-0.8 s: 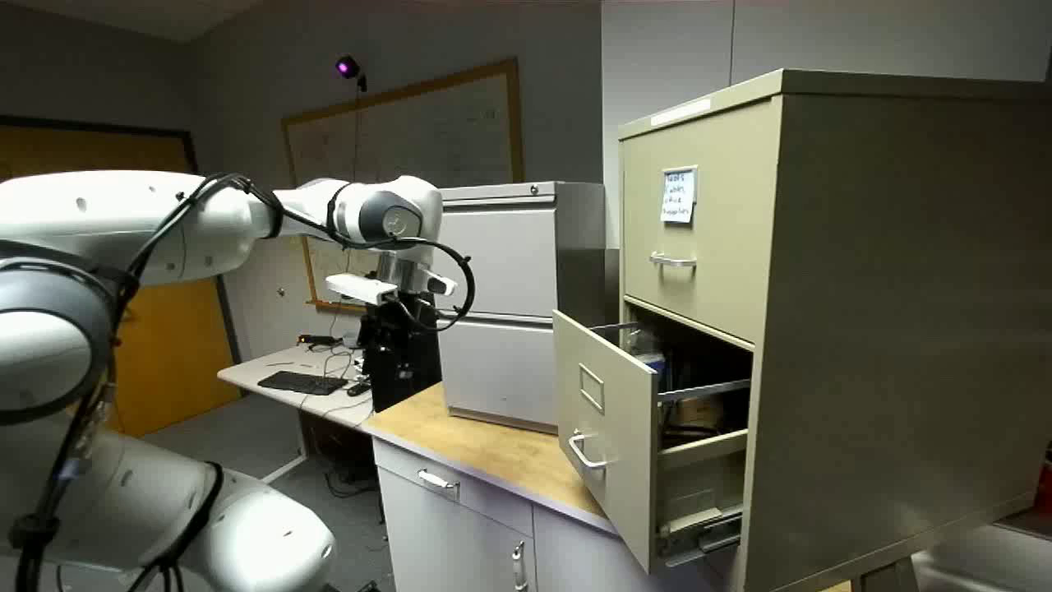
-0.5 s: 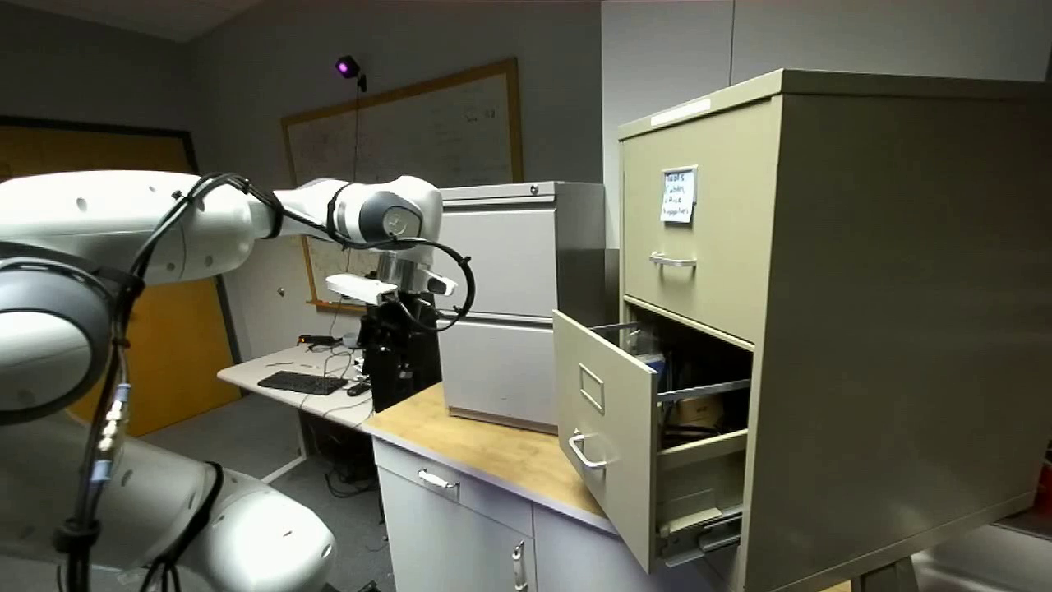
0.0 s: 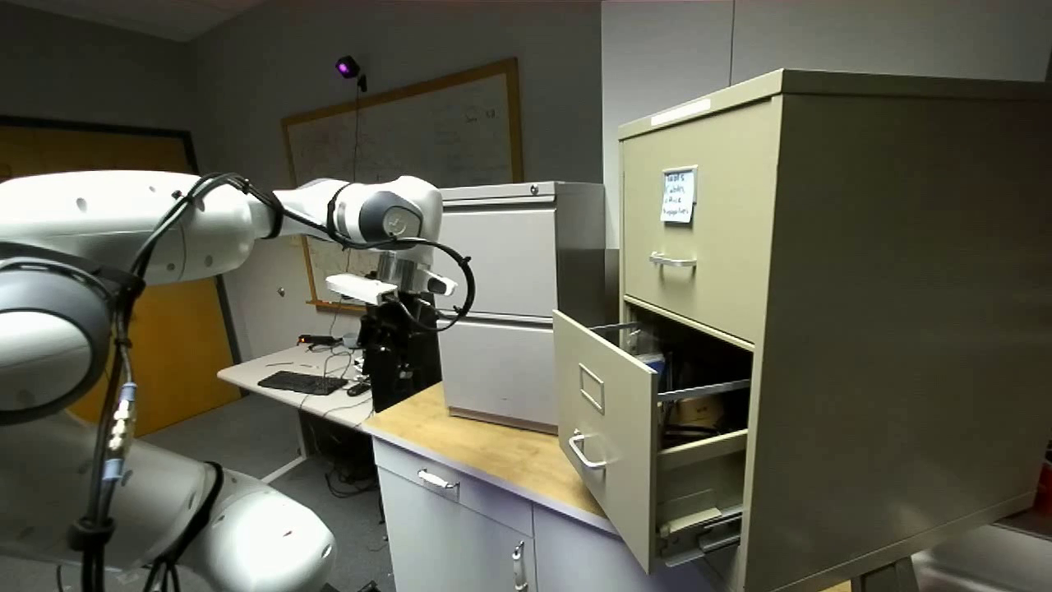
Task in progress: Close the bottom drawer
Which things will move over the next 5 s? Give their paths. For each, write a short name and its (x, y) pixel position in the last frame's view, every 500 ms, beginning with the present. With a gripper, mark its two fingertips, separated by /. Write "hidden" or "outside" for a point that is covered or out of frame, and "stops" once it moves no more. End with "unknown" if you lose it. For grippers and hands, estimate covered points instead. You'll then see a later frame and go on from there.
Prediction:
beige filing cabinet drawer: (639, 429) (639, 429) (639, 429) (640, 429) (641, 429) (642, 429) (646, 429) (652, 427) (659, 425) (666, 423) (673, 420)
gripper: (398, 391)/(369, 376) (401, 391)/(371, 376) (434, 373)/(415, 365) (475, 358)/(473, 357) (519, 359)/(519, 359) (561, 361)/(561, 361) (564, 360)/(564, 360) (578, 357)/(578, 357) (589, 357)/(588, 357) (596, 360)/(596, 360) (605, 359)/(605, 359)

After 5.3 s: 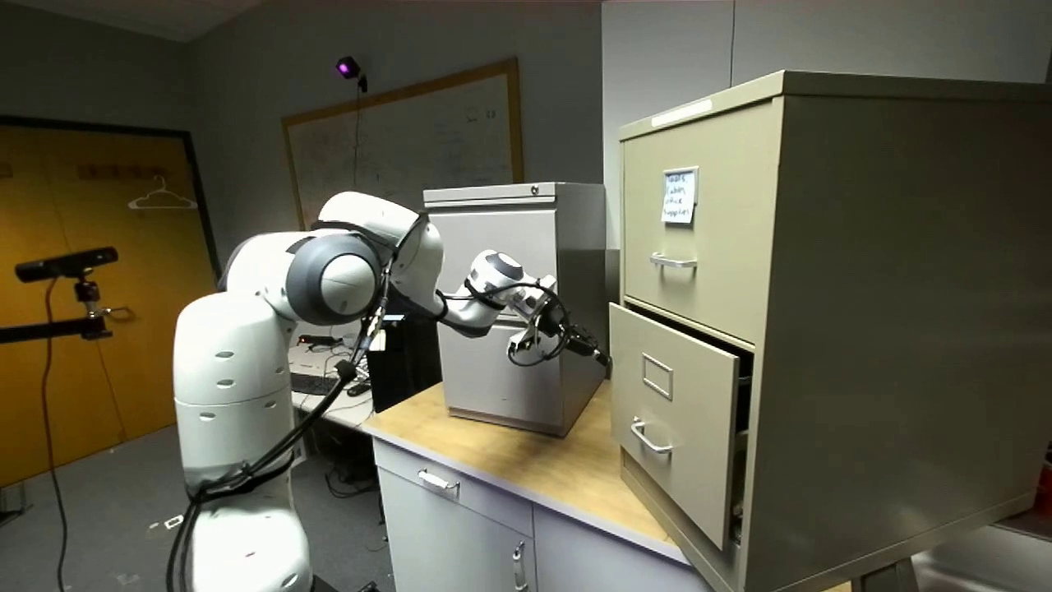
gripper: (610, 361)/(610, 360) (613, 364)/(613, 364) (631, 369)/(631, 369) (623, 364)/(623, 364) (604, 354)/(604, 354) (626, 393)/(626, 393) (631, 410)/(631, 410) stops

